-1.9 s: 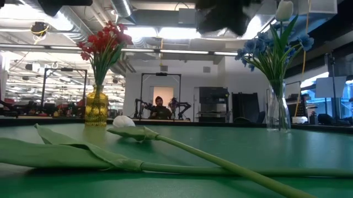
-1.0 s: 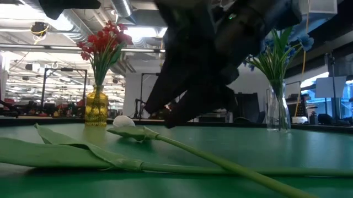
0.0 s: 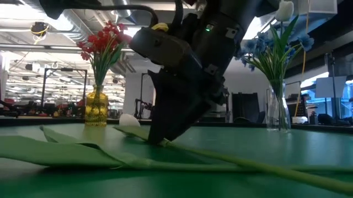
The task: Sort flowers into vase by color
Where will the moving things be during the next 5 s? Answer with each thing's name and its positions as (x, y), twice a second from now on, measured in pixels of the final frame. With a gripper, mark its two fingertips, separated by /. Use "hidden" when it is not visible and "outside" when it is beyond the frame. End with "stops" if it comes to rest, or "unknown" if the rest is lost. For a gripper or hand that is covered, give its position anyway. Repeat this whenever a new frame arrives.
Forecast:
white tulip: (212, 155) (174, 109) (263, 27) (302, 2) hidden hidden hidden (277, 7) (279, 13) (278, 18) (276, 21)
red tulip: (122, 159) (130, 157) stops
robot's left gripper: (100, 6)/outside (100, 6)/outside (101, 2)/outside (103, 1)/outside outside outside outside (107, 0)/outside stops
robot's right gripper: (152, 150)/(167, 149) (170, 115)/(171, 116) outside outside outside outside outside outside outside outside outside

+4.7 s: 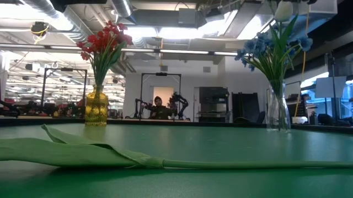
white tulip: (276, 20) (275, 21) (272, 23) (263, 26) (261, 29) (267, 25) (274, 21) (273, 22) (271, 25) (270, 28) (272, 31)
robot's left gripper: (107, 0)/outside (107, 0)/outside (107, 0)/outside (107, 1)/outside outside outside outside outside (183, 1)/outside (183, 3)/outside (183, 6)/outside
robot's right gripper: outside outside outside (256, 10)/(256, 10) (256, 15)/(256, 15) (258, 6)/(258, 6) outside outside outside (268, 14)/(268, 14) (272, 2)/(272, 2)

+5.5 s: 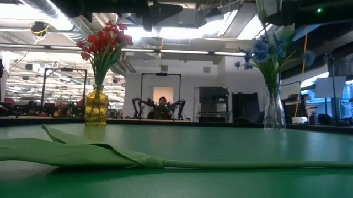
white tulip: (266, 34) (267, 39) (270, 43) (272, 49) (276, 65) (273, 68) stops
white tulip: (279, 63) (278, 66) (278, 67) (279, 64) (283, 56) (283, 56) (282, 59) (282, 63) stops
robot's left gripper: (183, 8)/outside (183, 11)/outside (183, 12)/outside (183, 12)/outside (182, 14)/outside (182, 14)/outside (182, 14)/outside (182, 14)/outside (175, 8)/outside (147, 7)/outside (130, 5)/outside
robot's right gripper: (264, 21)/(264, 21) (265, 27)/(265, 27) (268, 31)/(274, 31) (272, 30)/(280, 29) (272, 21)/(280, 22) (276, 20)/(286, 21) (275, 25)/(287, 24) (278, 24)/(285, 23) outside outside outside

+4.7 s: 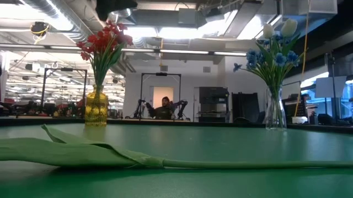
red tulip: (130, 157) (130, 157) (130, 157) (130, 157) (131, 156) (127, 147) (132, 106) (138, 57) hidden hidden hidden
robot's left gripper: (138, 6)/outside (128, 10)/outside (124, 24)/(124, 10) (122, 27)/(123, 13) (122, 27)/(124, 13) (122, 27)/(123, 12) (118, 9)/outside outside outside outside outside
robot's right gripper: outside outside/(202, 15) (271, 74)/(222, 101) (308, 175)/(255, 163) (292, 188)/(269, 175) (270, 182)/(269, 181) (226, 108)/(226, 108) (210, 64)/(210, 64) (212, 8)/(212, 8) outside outside

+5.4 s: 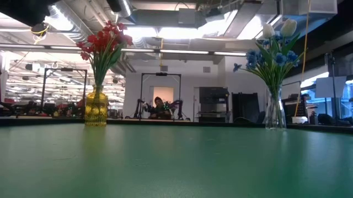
red tulip: hidden hidden (120, 13) (112, 18) (100, 20) (93, 26) (90, 33) (85, 40) (90, 32) (93, 36) (97, 39)
robot's left gripper: outside outside outside outside outside (115, 3)/(115, 3) (86, 34)/(86, 34) (84, 35)/(84, 35) (91, 23)/(91, 23) (92, 31)/(92, 31) (97, 37)/(97, 37)

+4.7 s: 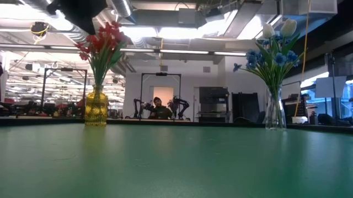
red tulip: (94, 37) (99, 42) (101, 52) (102, 57) stops
robot's left gripper: (93, 34)/(93, 34) (99, 39)/(100, 39) (99, 58)/(99, 58) (100, 67)/(101, 68) (99, 58)/(105, 59) (94, 52)/(100, 49) (85, 28)/(88, 19) outside outside outside (122, 8)/(122, 8)
robot's right gripper: outside outside outside outside outside outside outside outside outside outside (275, 3)/(275, 4)

